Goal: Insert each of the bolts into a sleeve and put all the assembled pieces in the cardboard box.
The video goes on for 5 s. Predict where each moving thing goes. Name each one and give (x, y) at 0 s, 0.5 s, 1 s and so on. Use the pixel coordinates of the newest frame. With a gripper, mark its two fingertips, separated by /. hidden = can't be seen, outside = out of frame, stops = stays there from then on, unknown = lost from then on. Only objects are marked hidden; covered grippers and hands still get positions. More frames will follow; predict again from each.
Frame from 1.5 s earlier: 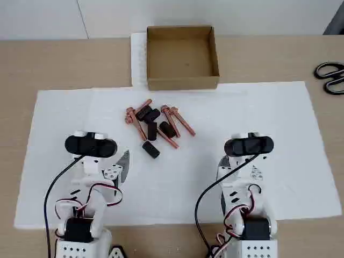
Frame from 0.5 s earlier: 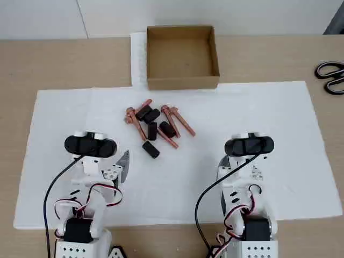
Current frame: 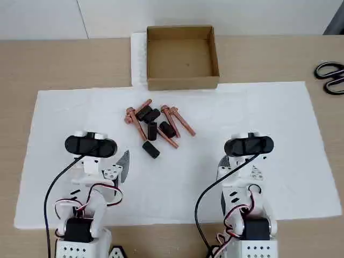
left gripper: (100, 148)/(128, 150) (100, 148)/(128, 150) (100, 148)/(128, 150) (100, 148)/(128, 150) (89, 148)/(118, 148) (74, 133)/(104, 131) (80, 129)/(109, 129) (82, 135)/(109, 134) (74, 136)/(100, 132) (67, 138)/(93, 131) (67, 138)/(93, 131)
right gripper: (231, 151)/(237, 150) (231, 151)/(237, 150) (231, 151)/(237, 150) (231, 151)/(237, 150) (242, 147)/(249, 147) (253, 130)/(263, 129) (210, 131)/(226, 126) (187, 129)/(206, 122) (162, 140)/(180, 130) (143, 149)/(159, 137) (144, 151)/(157, 141)

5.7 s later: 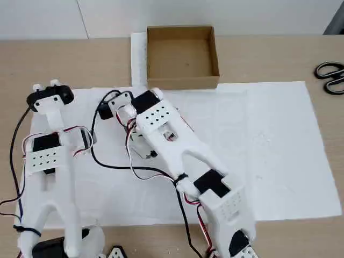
black sleeve: hidden hidden (152, 131) (156, 144) (157, 158) (156, 162) stops
copper bolt: hidden hidden (137, 123) hidden (133, 125) (131, 128) (128, 132) (121, 148) (117, 156) stops
copper bolt: hidden hidden (166, 137) (166, 136) (160, 136) (157, 137) stops
left gripper: (67, 138)/(94, 132) (88, 123)/(114, 121) (111, 108)/(136, 110) (125, 112)/(149, 109) (127, 115)/(142, 111) (126, 117)/(135, 115) (124, 122)/(131, 121) (118, 137)/(125, 137) (116, 144)/(124, 147) (117, 143)/(128, 148) (117, 140)/(129, 146)
right gripper: (143, 143)/(153, 135) (155, 127)/(165, 122) (168, 114)/(178, 110) stops

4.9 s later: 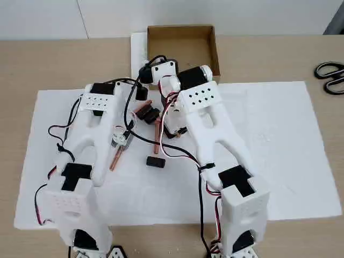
black sleeve: hidden hidden hidden hidden hidden (219, 96) (220, 120) (211, 135) (202, 138) (197, 141) (189, 144)
copper bolt: (118, 155) (118, 154) (117, 154) (118, 153) (110, 125) (99, 91) (91, 86) (100, 97) (132, 104) (141, 107) (144, 110)
left gripper: (117, 140)/(130, 146) (117, 141)/(129, 146) (117, 142)/(128, 146) (118, 142)/(125, 145) (108, 117)/(116, 120) (96, 86)/(105, 88) (85, 82)/(97, 84) (93, 94)/(105, 96) (126, 100)/(138, 104) (133, 100)/(146, 105) (135, 101)/(149, 105)
right gripper: (168, 114)/(178, 110) (168, 114)/(178, 110) (168, 114)/(178, 110) (168, 114)/(178, 110) (184, 110)/(197, 105) (203, 106)/(219, 98) (212, 126)/(230, 117) (202, 139)/(219, 132) (193, 141)/(208, 136) (189, 144)/(203, 139) (181, 147)/(196, 142)

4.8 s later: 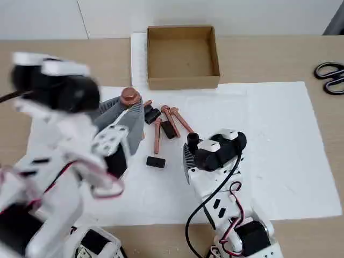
black sleeve: (193, 142) (182, 147) (180, 147) (177, 149) (177, 150) (176, 151) (176, 152) hidden (174, 151) (181, 149) (213, 140)
copper bolt: (133, 109) (159, 111) (168, 118) (168, 118) (168, 121) (169, 124) (170, 129) (172, 139) (173, 146) (180, 145) (214, 135)
left gripper: (124, 98)/(138, 104) (153, 105)/(165, 107) (162, 111)/(174, 114) (162, 111)/(174, 114) (162, 114)/(174, 117) (163, 118)/(175, 121) (164, 123)/(175, 127) (166, 136)/(177, 139) (167, 140)/(185, 146) (134, 125)/(158, 128) (88, 132)/(116, 133)
right gripper: (186, 145)/(200, 140) (175, 150)/(189, 145) (173, 151)/(187, 145) (170, 154)/(184, 146) (170, 155)/(183, 147) (169, 156)/(183, 147) (169, 156)/(182, 148) (169, 156)/(182, 148) (169, 156)/(182, 148) (174, 152)/(188, 146) (206, 140)/(220, 137)

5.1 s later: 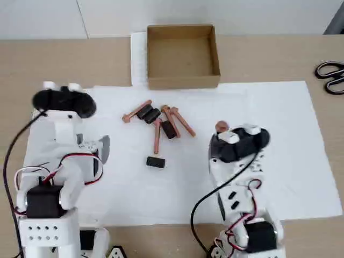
black sleeve: (221, 138) (217, 68) (203, 40) (200, 38) (202, 49) hidden hidden (211, 68) hidden (211, 68) (211, 68)
copper bolt: (221, 132) (217, 61) (204, 36) (200, 35) (203, 46) (206, 52) hidden (211, 64) hidden (211, 64) (211, 64)
left gripper: (79, 135)/(107, 136) (81, 142)/(109, 143) (83, 146)/(111, 148) (84, 147)/(111, 149) (84, 147)/(111, 149) (84, 147)/(111, 149) (84, 147)/(111, 149) (84, 147)/(111, 149) (84, 147)/(111, 149) (59, 152)/(87, 148) outside
right gripper: (213, 138)/(228, 135) (210, 70)/(224, 65) (198, 43)/(210, 39) (194, 41)/(206, 38) (196, 51)/(208, 48) (195, 46)/(214, 42) (190, 23)/(214, 19) (209, 19)/(238, 15) (200, 57)/(229, 48) (163, 126)/(185, 115) (148, 154)/(166, 140)

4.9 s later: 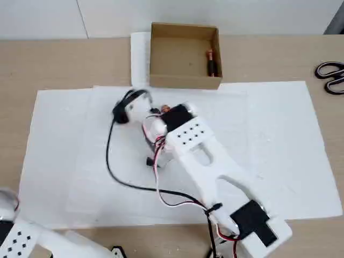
left gripper: outside outside outside outside outside (71, 132)/(99, 130) (127, 112)/(151, 116) (146, 110)/(166, 114) (147, 113)/(165, 116) (149, 119)/(164, 122) (152, 127)/(162, 128)
right gripper: (148, 152)/(167, 138) (147, 162)/(163, 147) (148, 168)/(159, 154) (160, 157)/(167, 148) (183, 132)/(192, 126) (208, 110)/(219, 107) (233, 106)/(244, 105) (242, 105)/(253, 105) stops

